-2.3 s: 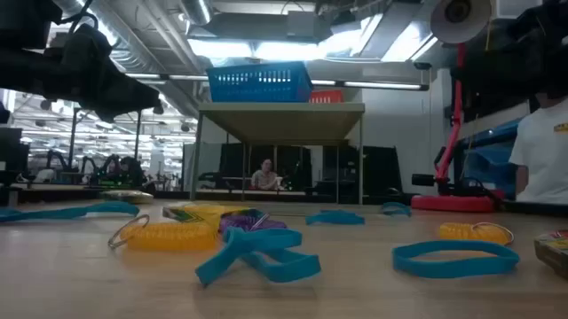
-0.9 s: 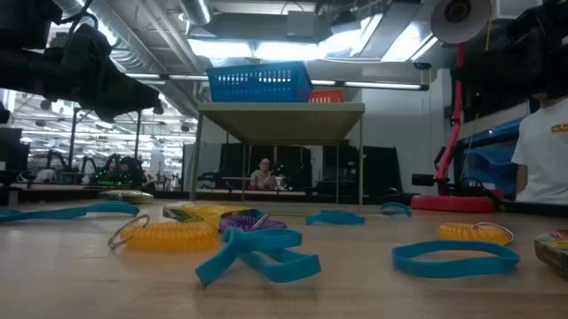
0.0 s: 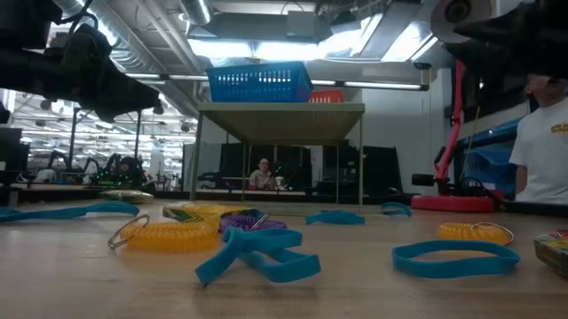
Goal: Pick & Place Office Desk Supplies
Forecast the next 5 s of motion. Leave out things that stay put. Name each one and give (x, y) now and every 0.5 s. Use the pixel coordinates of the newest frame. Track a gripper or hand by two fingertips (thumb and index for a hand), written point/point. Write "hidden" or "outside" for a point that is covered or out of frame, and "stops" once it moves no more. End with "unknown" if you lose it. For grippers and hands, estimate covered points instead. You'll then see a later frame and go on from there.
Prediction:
left gripper: (158, 95)/(160, 91) (158, 99)/(160, 94) (160, 90)/(168, 77) (151, 95)/(157, 81) (125, 64)/(131, 58) (135, 69)/(146, 68) (135, 119)/(152, 123) (118, 165)/(138, 172) (111, 182)/(135, 188) (96, 193)/(130, 199) (102, 195)/(122, 202)
right gripper: (453, 30)/(443, 46) (450, 36)/(446, 55) (446, 46)/(446, 66) (452, 40)/(449, 61) outside outside outside outside outside outside outside

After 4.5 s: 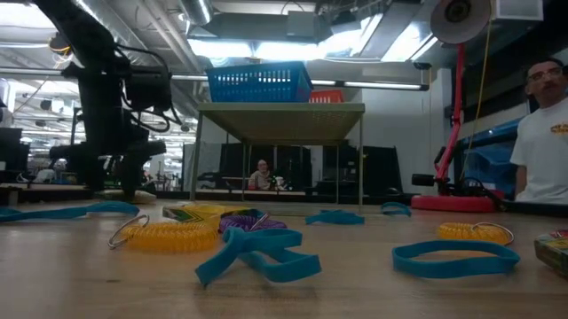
yellow-green crayon box: (124, 197) (122, 197) (130, 192) (172, 153) (214, 114) (248, 84) (249, 90) stops
left gripper: (96, 193)/(130, 199) (102, 195)/(122, 202) (110, 190)/(129, 199) (156, 151)/(173, 157) (201, 112)/(217, 115) (237, 80)/(253, 79) (235, 73)/(256, 72) (234, 68)/(257, 67) outside outside outside

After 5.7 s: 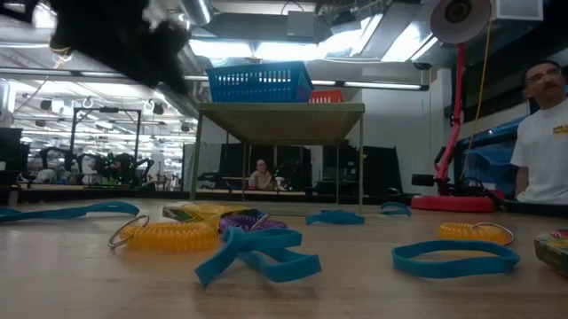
yellow-green crayon box: (206, 215) (206, 215) (202, 215) (199, 205) (202, 180) (213, 4) (207, 8) (231, 60) (240, 81) hidden hidden
left gripper: (186, 95)/(160, 90) (215, 166)/(185, 171) (224, 202)/(195, 212) (212, 201)/(188, 213) (215, 179)/(201, 188) outside (210, 7)/(195, 12) (229, 58)/(242, 60) (234, 76)/(249, 77) (253, 66)/(267, 55) outside

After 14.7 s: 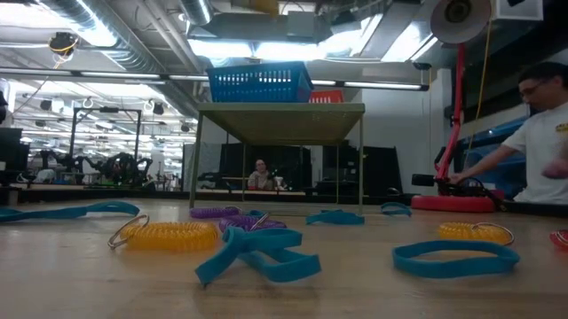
yellow-green crayon box: (258, 4) (248, 66) (251, 86) (251, 90) hidden hidden hidden hidden hidden hidden hidden
left gripper: outside (241, 60)/(254, 60) (241, 83)/(256, 82) (236, 84)/(258, 82) outside outside outside (55, 77)/(66, 75) (60, 120)/(67, 121) outside outside
hand on the left: (454, 183)/(448, 181) (485, 190)/(478, 190) outside outside outside outside outside outside (476, 186)/(468, 184) outside outside

